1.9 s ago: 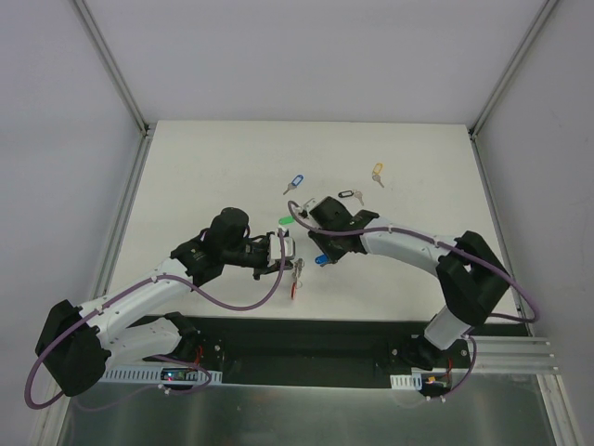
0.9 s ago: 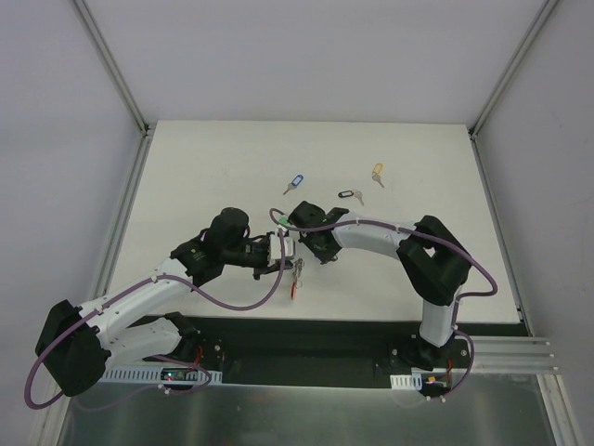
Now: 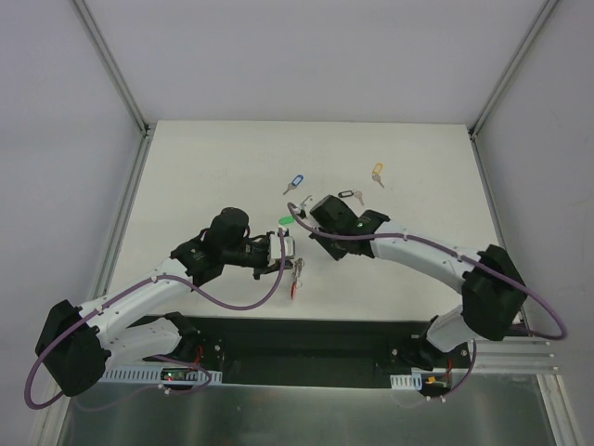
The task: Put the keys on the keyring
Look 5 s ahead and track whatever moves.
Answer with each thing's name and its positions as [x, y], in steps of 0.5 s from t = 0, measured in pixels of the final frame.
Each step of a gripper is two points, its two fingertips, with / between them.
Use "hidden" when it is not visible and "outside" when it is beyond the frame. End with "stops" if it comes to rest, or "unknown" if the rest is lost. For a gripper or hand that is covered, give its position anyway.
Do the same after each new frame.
key with solid blue head: hidden [325, 258] [314, 267] [311, 272] [305, 273] hidden hidden hidden hidden hidden [299, 277]
robot's right gripper: [333, 248]/[333, 248] [326, 254]/[326, 254] [314, 266]/[314, 266] [312, 269]/[312, 269] [304, 273]/[304, 273] stops

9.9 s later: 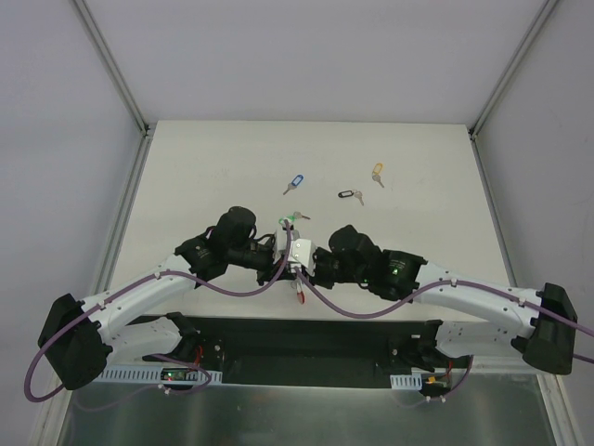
robot's left gripper: [297, 276]/[297, 276] [298, 272]/[298, 272] [298, 272]/[298, 272] [298, 272]/[298, 272] [298, 267]/[298, 267] [299, 263]/[299, 263] [297, 254]/[299, 262] [300, 266]/[300, 273] [302, 270]/[302, 275] [302, 273]/[302, 273] [301, 270]/[301, 270]
robot's right gripper: [296, 272]/[296, 272] [308, 273]/[310, 265] [305, 275]/[308, 265] [303, 274]/[304, 270] [303, 271]/[303, 271] [302, 269]/[302, 269] [304, 270]/[304, 270] [306, 274]/[306, 274] stops

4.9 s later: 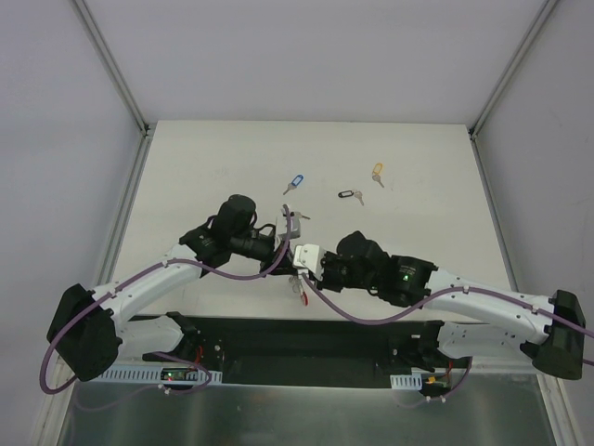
metal keyring holder with red handle: [299, 285] [298, 282] [296, 279] [294, 275] [297, 277] [299, 279] [299, 278] [298, 278] [301, 275] [307, 269] [313, 263]
robot's left gripper: [302, 270]/[302, 270] [300, 266]/[300, 266] [300, 264]/[300, 264] [298, 254]/[298, 254] [298, 254]/[298, 254] [299, 257]/[299, 257] [299, 258]/[299, 258] [300, 260]/[300, 260] [300, 260]/[300, 261] [292, 248]/[294, 255] [283, 234]/[291, 254]
robot's right gripper: [306, 274]/[306, 274] [302, 278]/[302, 278] [297, 278]/[297, 278] [306, 268]/[306, 268] [311, 262]/[315, 254] [303, 262]/[306, 254] [299, 266]/[300, 261] [299, 265]/[299, 264] [300, 265]/[300, 265] [313, 255]/[313, 255] [324, 250]/[324, 250]

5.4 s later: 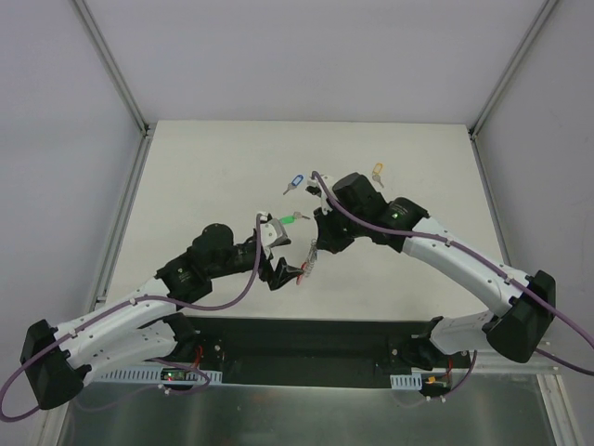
metal keyring holder with red handle: [308, 262] [315, 267] [315, 250] [305, 233] [301, 249] [295, 256] [295, 256] [295, 256] [298, 255] [307, 259] [302, 258]
key with solid blue head: hidden [322, 261] [322, 247] [314, 229] hidden hidden hidden [308, 276] [306, 273] [301, 267] [303, 272]
robot's left gripper: [290, 240]/[302, 266] [272, 223]/[295, 248] [237, 205]/[266, 221] [231, 209]/[261, 225] [232, 210]/[261, 226] [233, 211]/[262, 227] [236, 212]/[264, 229] [237, 213]/[265, 230] [241, 215]/[268, 233] [258, 219]/[277, 244] [279, 230]/[288, 252]
robot's right gripper: [317, 245]/[317, 245] [321, 251]/[321, 251] [324, 241]/[324, 241] [312, 222]/[312, 222] [312, 264]/[312, 264] [301, 271]/[308, 266] [310, 264]/[315, 261] [308, 270]/[310, 268] [307, 259]/[307, 259] [310, 241]/[310, 241] [305, 249]/[305, 249]

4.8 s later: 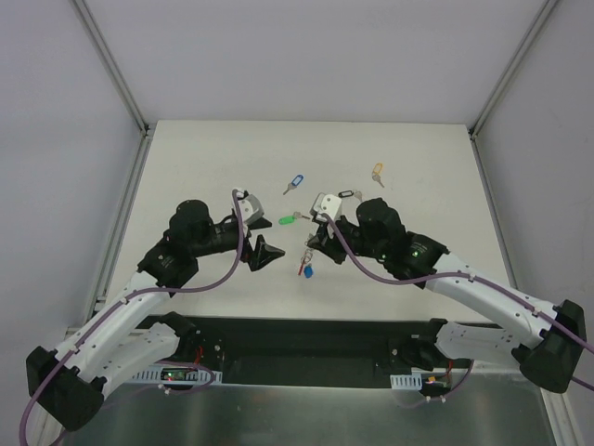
metal keyring holder with red handle: [306, 256] [297, 262] [296, 268] [296, 270] [298, 269] [299, 271] [299, 272] [299, 271] [299, 269] [300, 269] [304, 277]
key with solid blue head: [308, 269] [298, 276] [296, 287] [300, 291] [303, 292] stops
robot's left gripper: [272, 224]/[284, 249] [283, 238]/[291, 256] [291, 259]/[297, 272] [302, 267]/[305, 277] [307, 271]/[308, 276] [310, 272]/[310, 277] [311, 276]/[311, 276] [307, 277]/[307, 277] [307, 272]/[307, 272] [304, 270]/[305, 273] [290, 257]/[299, 276]
robot's right gripper: [308, 243]/[308, 243] [302, 258]/[302, 258] [303, 270]/[303, 270] [306, 274]/[306, 274] [309, 273]/[309, 273] [309, 275]/[309, 275] [310, 276]/[310, 275] [315, 279]/[318, 271] [307, 274]/[310, 269] [306, 274]/[306, 274] [307, 262]/[307, 262]

